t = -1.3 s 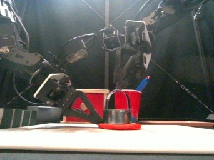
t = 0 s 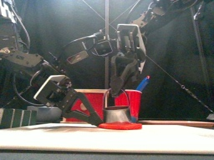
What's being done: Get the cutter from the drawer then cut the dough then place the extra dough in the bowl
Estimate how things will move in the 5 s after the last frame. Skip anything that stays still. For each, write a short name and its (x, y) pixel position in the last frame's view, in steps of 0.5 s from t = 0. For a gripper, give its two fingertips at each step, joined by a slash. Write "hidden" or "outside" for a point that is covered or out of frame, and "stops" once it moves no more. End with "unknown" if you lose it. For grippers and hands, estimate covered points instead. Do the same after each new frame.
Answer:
metal round cutter: (117, 110) (128, 91) (141, 86) (147, 89) (152, 95) (153, 100) (150, 104) (146, 109) (144, 112) stops
robot's left gripper: (95, 112)/(94, 115) (95, 113)/(94, 116) (96, 108)/(95, 111) (98, 101)/(97, 102) (101, 92)/(100, 92) (102, 87)/(101, 87) (101, 88)/(101, 88) (101, 90)/(99, 90) (101, 90)/(99, 90) (103, 93)/(103, 94) (103, 96)/(103, 97)
robot's right gripper: (116, 88)/(117, 91) (123, 78)/(123, 80) (136, 74)/(136, 75) (149, 75)/(150, 77) (147, 74)/(148, 76) (140, 77)/(141, 80) (140, 76)/(143, 86) (139, 82)/(148, 101) (146, 70)/(153, 87) (151, 75)/(158, 86) (143, 74)/(152, 85)

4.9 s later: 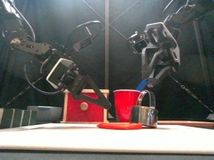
metal round cutter: (144, 112) (144, 112) (145, 112) (149, 112) (157, 112) (162, 112) stops
red dough: (120, 126) (120, 126) (120, 126) (120, 126) (120, 126) (120, 126) (120, 126) (119, 125) (118, 120) (89, 113) (61, 105)
robot's left gripper: (103, 96)/(103, 97) (103, 96)/(103, 97) (103, 97)/(103, 98) (103, 97)/(103, 98) (102, 97)/(102, 98) (105, 95)/(105, 96) (114, 105)/(114, 109) (113, 115)/(114, 117) (111, 99)/(110, 100) (90, 47)/(91, 45) (49, 66)/(52, 65)
robot's right gripper: (144, 72)/(153, 84) (141, 81)/(151, 91) (141, 89)/(151, 97) (144, 90)/(150, 96) (157, 88)/(162, 91) (155, 89)/(161, 94) (152, 83)/(157, 89) (154, 83)/(158, 90) (155, 83)/(159, 90) (147, 65)/(149, 77) (142, 52)/(141, 67)

